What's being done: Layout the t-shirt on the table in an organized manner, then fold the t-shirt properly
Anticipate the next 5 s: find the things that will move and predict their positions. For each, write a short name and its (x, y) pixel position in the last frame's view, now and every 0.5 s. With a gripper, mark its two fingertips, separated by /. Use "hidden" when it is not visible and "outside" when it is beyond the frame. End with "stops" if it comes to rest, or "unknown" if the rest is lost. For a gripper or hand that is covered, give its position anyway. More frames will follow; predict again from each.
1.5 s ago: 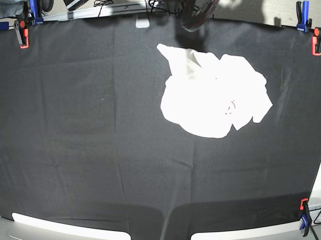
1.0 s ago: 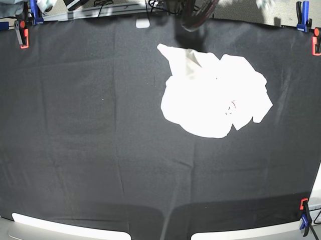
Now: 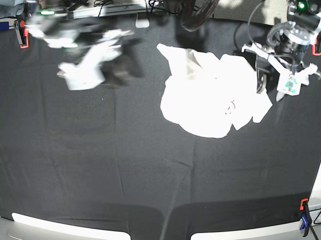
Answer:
white printed t-shirt: (213, 92) (213, 92) (213, 92) (213, 92) (213, 92) (192, 86) (140, 97) (115, 91) stops
robot's left gripper: (279, 98)/(262, 93) (279, 98)/(262, 93) (279, 98)/(262, 93) (279, 98)/(262, 93) (279, 98)/(262, 93) (279, 98)/(262, 93) (279, 99)/(262, 93) (269, 110)/(252, 106) (237, 121)/(225, 120) (222, 122)/(211, 123) (208, 118)/(196, 119)
robot's right gripper: (140, 76)/(126, 85) (183, 62)/(170, 71) (182, 66)/(174, 71) (182, 72)/(175, 77) (187, 75)/(187, 75) (98, 86)/(98, 87) outside outside outside outside (51, 126)/(41, 128)

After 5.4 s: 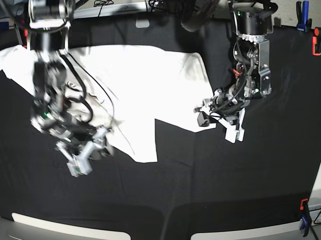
white printed t-shirt: (116, 91) (116, 91) (116, 91) (120, 97) (131, 113) (141, 122) (143, 122) (143, 122) (142, 125) (141, 128) (141, 132)
robot's left gripper: (205, 116)/(200, 116) (203, 115)/(202, 115) (202, 113)/(202, 113) (208, 116)/(208, 116) (234, 133)/(233, 133) (250, 157)/(250, 157) (251, 166)/(251, 166) (250, 163)/(250, 163) (250, 163)/(250, 163) (251, 166)/(251, 166) (257, 174)/(257, 174)
robot's right gripper: (110, 154)/(100, 158) (130, 148)/(121, 152) (120, 150)/(114, 152) (118, 156)/(117, 156) (73, 182)/(72, 182) (25, 191)/(24, 191) (46, 192)/(46, 192) (82, 186)/(71, 186) (78, 159)/(68, 159) (49, 150)/(49, 150) (44, 182)/(44, 182)

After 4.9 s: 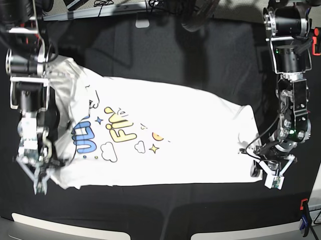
white printed t-shirt: (141, 132) (137, 134) (134, 135) (134, 135) (134, 135) (134, 135) (134, 135) (133, 136) (133, 136) (133, 137) (137, 143)
robot's left gripper: (257, 173)/(257, 173) (258, 186)/(258, 186) (255, 165)/(255, 165) (254, 166)/(254, 166) (254, 166)/(254, 166) (254, 166)/(254, 166) (254, 166)/(254, 166) (254, 165)/(254, 165) (254, 165)/(254, 165) (256, 167)/(256, 167) (259, 192)/(259, 192)
robot's right gripper: (46, 169)/(46, 169) (43, 195)/(43, 195) (61, 168)/(51, 168) (71, 161)/(65, 161) (64, 157)/(64, 157) (81, 165)/(69, 165) (85, 159)/(72, 160) (73, 155)/(60, 157) (57, 151)/(49, 152) (52, 154)/(51, 154) (50, 168)/(49, 168)

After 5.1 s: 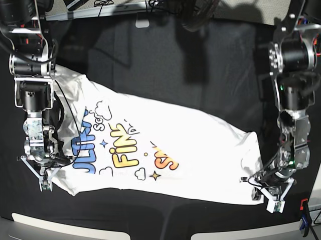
white printed t-shirt: (138, 144) (138, 143) (134, 142) (134, 142) (134, 142) (134, 142) (134, 142) (135, 141) (136, 141) (139, 139) (147, 133)
robot's left gripper: (259, 195)/(258, 195) (257, 194)/(256, 194) (261, 187)/(250, 188) (231, 182)/(221, 181) (239, 178)/(228, 178) (228, 154)/(218, 154) (213, 151)/(204, 151) (206, 154)/(204, 154) (206, 162)/(206, 162) (218, 141)/(218, 141) (233, 106)/(233, 106)
robot's right gripper: (50, 168)/(49, 168) (50, 167)/(49, 167) (52, 167)/(46, 167) (48, 182)/(42, 182) (61, 161)/(54, 162) (70, 149)/(63, 150) (77, 149)/(70, 151) (77, 149)/(70, 151) (83, 136)/(76, 138) (86, 131)/(78, 133) (85, 130)/(78, 133)

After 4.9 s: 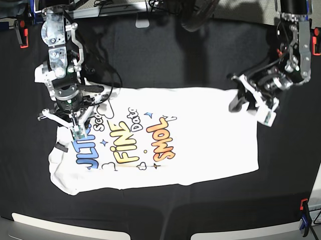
robot's left gripper: (233, 112)/(233, 112) (238, 111)/(229, 106) (241, 123)/(232, 117) (243, 131)/(234, 127) (241, 129)/(233, 125) (243, 121)/(234, 117) (234, 125)/(234, 125) (230, 115)/(230, 115) stops
robot's right gripper: (85, 130)/(78, 133) (85, 130)/(78, 133) (85, 130)/(78, 133) (85, 130)/(78, 133) (86, 130)/(78, 132) (86, 130)/(78, 133) (90, 124)/(83, 127) (81, 89)/(75, 94) (85, 77)/(70, 89) (74, 45)/(63, 62) (57, 55)/(51, 74)

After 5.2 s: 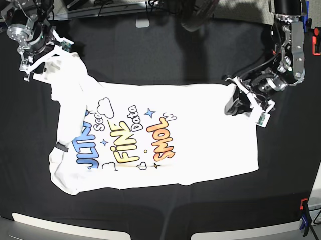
white printed t-shirt: (146, 130) (146, 130) (146, 129) (145, 127) (143, 122) (142, 116) (142, 109) (144, 102) (147, 95) (148, 95) (148, 101)
robot's left gripper: (230, 113)/(229, 113) (230, 113)/(229, 113) (230, 113)/(229, 113) (230, 113)/(229, 113) (229, 104)/(228, 104) (241, 87)/(241, 87) (235, 54)/(235, 54) (246, 33)/(246, 33) (245, 28)/(245, 27) (244, 50)/(244, 49) (241, 67)/(240, 67)
robot's right gripper: (49, 53)/(44, 70) (48, 60)/(45, 76) (50, 55)/(48, 68) (48, 61)/(47, 65) (45, 40)/(44, 40) (48, 17)/(47, 17) (45, 16)/(45, 16) (41, 13)/(41, 14) (43, 9)/(43, 10) (43, 43)/(43, 44) (44, 79)/(44, 79)

